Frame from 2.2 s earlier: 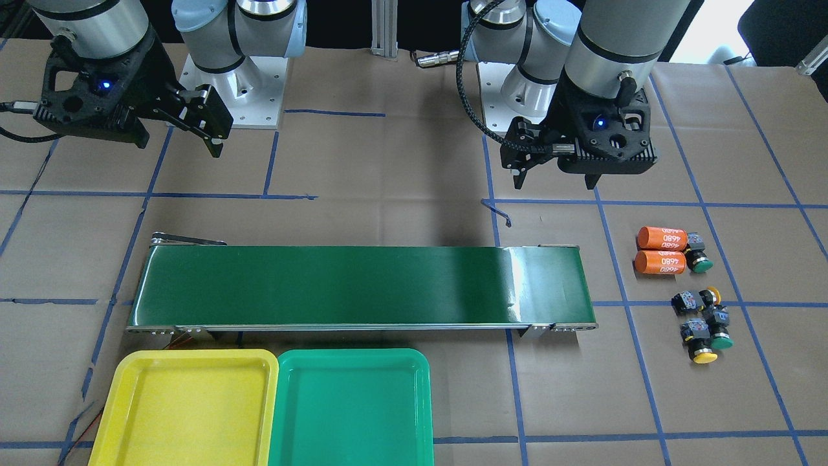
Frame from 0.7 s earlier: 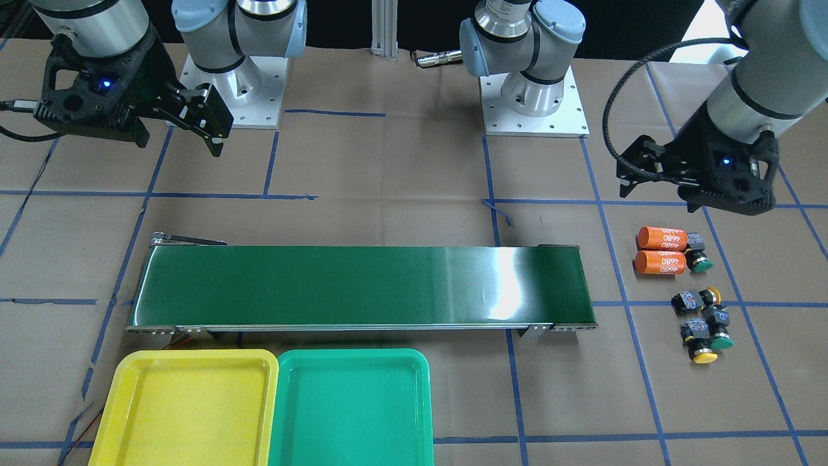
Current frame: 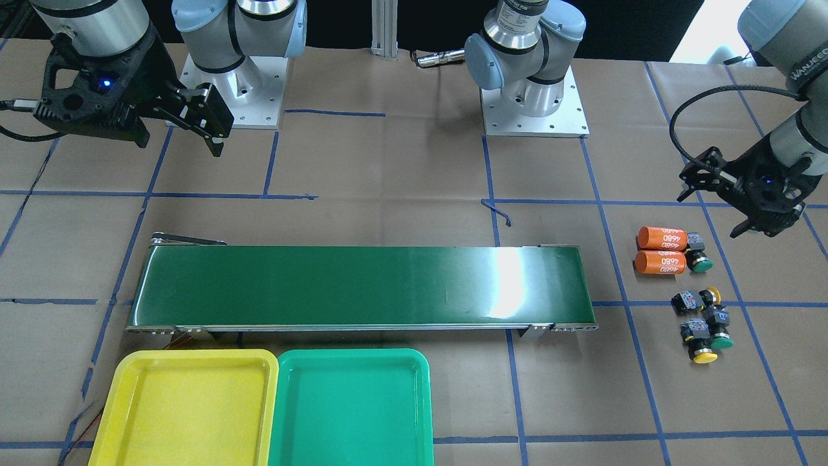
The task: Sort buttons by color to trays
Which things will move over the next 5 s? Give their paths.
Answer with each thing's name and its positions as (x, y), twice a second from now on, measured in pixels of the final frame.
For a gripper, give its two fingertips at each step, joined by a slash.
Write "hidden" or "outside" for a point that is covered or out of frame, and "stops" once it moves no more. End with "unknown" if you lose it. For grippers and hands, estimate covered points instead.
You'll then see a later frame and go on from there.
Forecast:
orange cylinder: (660, 263) (660, 263) (660, 263) (659, 262) (657, 259) (658, 257) (658, 256) (656, 254) (628, 259) (583, 267) (537, 276)
orange cylinder: (662, 238) (662, 238) (662, 238) (662, 238) (661, 237) (659, 227) (657, 219) stops
robot's left gripper: (727, 234)/(679, 201) (712, 260)/(676, 221) (683, 290)/(661, 249) (661, 296)/(645, 255) (653, 287)/(639, 249) (657, 280)/(642, 242) (654, 271)/(644, 246) (653, 265)/(645, 243) (614, 275)/(608, 251) (544, 278)/(538, 253) (523, 289)/(518, 263)
robot's right gripper: (217, 152)/(149, 143) (216, 152)/(148, 144) (217, 152)/(149, 143) (217, 152)/(149, 143) (217, 151)/(149, 144) (220, 141)/(150, 159) (226, 134)/(169, 171) (233, 129)/(205, 180) (238, 131)/(220, 184) (235, 146)/(230, 198) (233, 151)/(230, 202)

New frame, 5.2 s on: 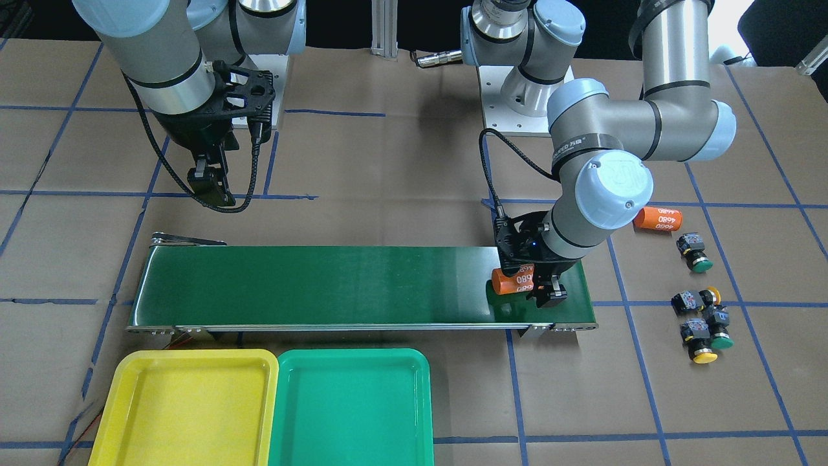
orange cylinder: (516, 280) (488, 279) (461, 278) (434, 278) (408, 278) (381, 278) (352, 278) (323, 278) (294, 278) (265, 278) (236, 278)
orange cylinder: (657, 219) hidden hidden (657, 219) (657, 219) (657, 219) (658, 221) (660, 225) (627, 238) (590, 252) (554, 266)
robot's left gripper: (530, 294)/(522, 256) (593, 286)/(579, 239) (646, 260)/(635, 216) (663, 237)/(654, 197) (664, 231)/(657, 191) (663, 232)/(659, 193) (656, 236)/(654, 202) (655, 237)/(654, 216) (656, 257)/(652, 235) (627, 275)/(623, 249) (559, 280)/(554, 254)

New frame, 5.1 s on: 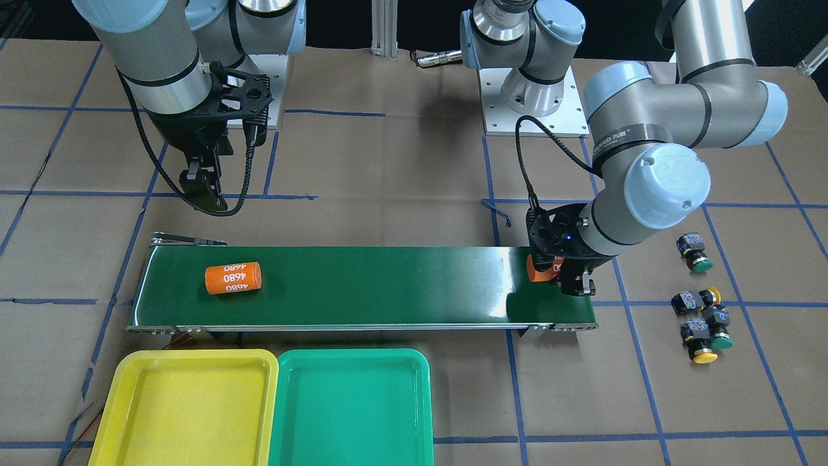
orange cylinder: (233, 278) (203, 278) (174, 277) (134, 287) (88, 303) (83, 308) (80, 312) stops
orange cylinder: (550, 268) (524, 273) (497, 279) (471, 281) (445, 281) (417, 281) (389, 281) (362, 281) (336, 281) (307, 281) (278, 281)
green push button: (696, 252) (696, 252) (696, 252) (696, 252) (696, 252) (696, 252) (696, 252) (697, 253) (701, 255) (632, 261) (569, 267)
robot's left gripper: (553, 281)/(548, 255) (530, 291)/(525, 261) (577, 301)/(559, 254) (683, 291)/(645, 253) (732, 266)/(690, 244) (723, 261)/(686, 248) (707, 259)/(674, 249) (696, 254)/(680, 249) (703, 256)/(685, 247) (631, 272)/(617, 255) (571, 275)/(567, 254)
robot's right gripper: (228, 157)/(221, 208) (231, 162)/(224, 213) (239, 166)/(231, 216) (252, 171)/(243, 221) (267, 172)/(259, 221) stops

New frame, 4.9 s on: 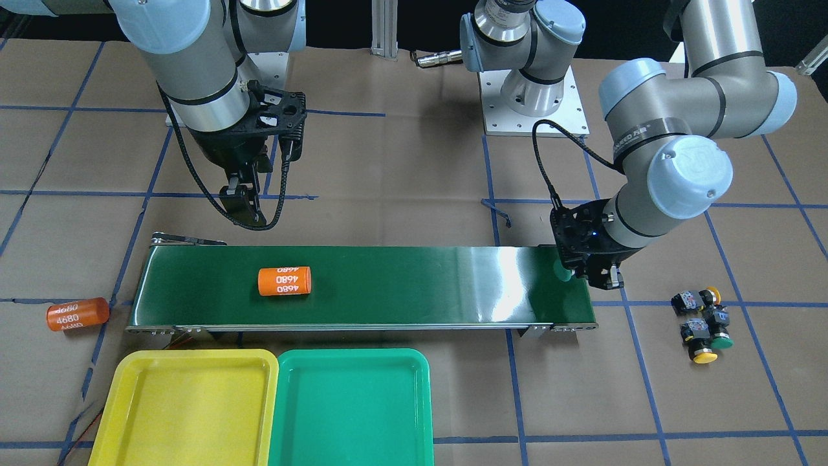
orange cylinder: (78, 315) (78, 315) (78, 315) (78, 315) (78, 315) (78, 315) (76, 319) (73, 325) (70, 332) stops
orange cylinder: (285, 281) (256, 281) (227, 281) (198, 281) (166, 282) (135, 284) (121, 273) (118, 255) (115, 236) (119, 227) (122, 221)
green push button: (573, 265) (554, 272) (536, 278) (517, 285) (490, 284) (462, 284) (435, 283) (407, 282) (379, 281) (352, 282) (325, 282)
yellow push button: (696, 300) (696, 300) (696, 300) (696, 300) (696, 300) (696, 300) (695, 299) (693, 297) (691, 295) (690, 289) (672, 282)
yellow push button: (699, 342) (699, 342) (699, 342) (699, 342) (699, 342) (699, 342) (699, 337) (699, 329) (699, 320) (690, 329) (682, 337)
robot's left gripper: (581, 274)/(574, 253) (550, 280)/(548, 260) (547, 286)/(545, 265) (607, 298)/(591, 253) (687, 310)/(656, 269) (708, 315)/(673, 280) (698, 316)/(668, 279) (699, 311)/(671, 276) (689, 305)/(672, 282) (683, 300)/(670, 284) (679, 292)/(666, 274)
robot's right gripper: (267, 174)/(260, 223) (267, 175)/(260, 224) (267, 175)/(260, 224) (267, 175)/(260, 224) (267, 176)/(259, 224) (268, 176)/(257, 224) (282, 191)/(273, 239) (315, 220)/(306, 268) (353, 240)/(349, 288) (355, 255)/(357, 301) (326, 259)/(329, 304)

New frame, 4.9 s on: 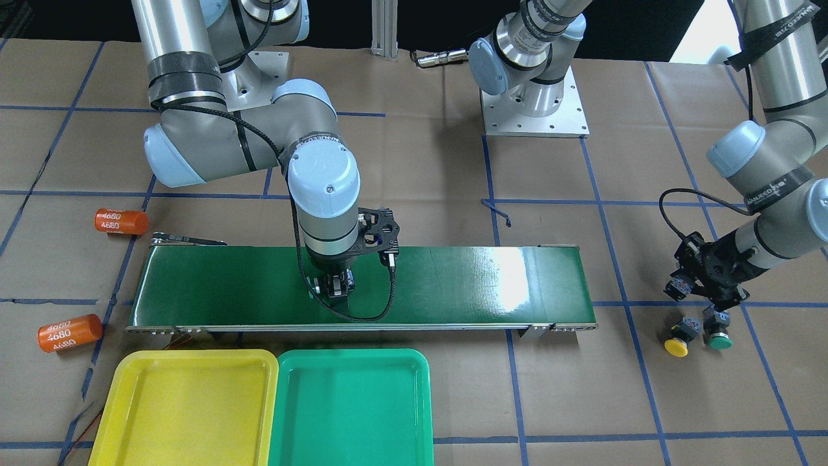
green push button: (331, 282) (302, 281) (286, 292) (277, 309) (281, 331) (317, 364) (343, 389) stops
yellow push button: (688, 283) (615, 279) (566, 276) (528, 274) (494, 273) (468, 272) (442, 272) (415, 272) (389, 272) (362, 272) (335, 272)
robot's left gripper: (683, 294)/(670, 276) (624, 294)/(616, 273) (544, 283)/(543, 263) (534, 285)/(533, 260) (584, 296)/(572, 251) (651, 294)/(622, 252) (674, 299)/(637, 264) (688, 313)/(649, 279) (710, 344)/(667, 309) (702, 352)/(663, 319) (685, 348)/(657, 322)
robot's right gripper: (332, 258)/(336, 303) (301, 268)/(302, 297) (264, 271)/(264, 292) (241, 279)/(239, 301) (285, 330)/(283, 352) (336, 370)/(335, 392) (325, 331)/(320, 384) (287, 225)/(280, 279) (305, 202)/(298, 253) (344, 233)/(338, 279) (335, 244)/(333, 288)

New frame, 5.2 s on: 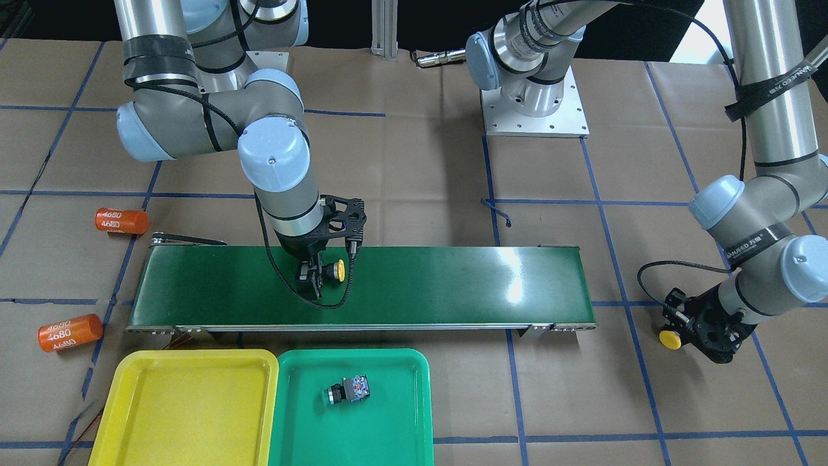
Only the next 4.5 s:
yellow push button: (322, 272) (295, 276) (267, 292) (237, 335) (207, 378) (198, 395) (202, 397) stops
yellow push button: (679, 331) (661, 318) (634, 307) (588, 300) (542, 293) (507, 290) (481, 290) (454, 290) (427, 290) (400, 290)
robot's left gripper: (678, 342)/(663, 329) (676, 336)/(663, 323) (625, 315)/(617, 298) (566, 297)/(562, 280) (556, 301)/(548, 260) (643, 302)/(617, 257) (692, 311)/(650, 278) (725, 337)/(680, 313) (750, 335)/(704, 314) (740, 329)/(701, 312)
robot's right gripper: (321, 250)/(317, 294) (295, 269)/(292, 291) (265, 274)/(262, 295) (219, 295)/(214, 318) (193, 367)/(188, 393) (197, 384)/(189, 422) (188, 327)/(174, 385) (222, 231)/(206, 288) (261, 211)/(246, 263) (293, 221)/(280, 271)

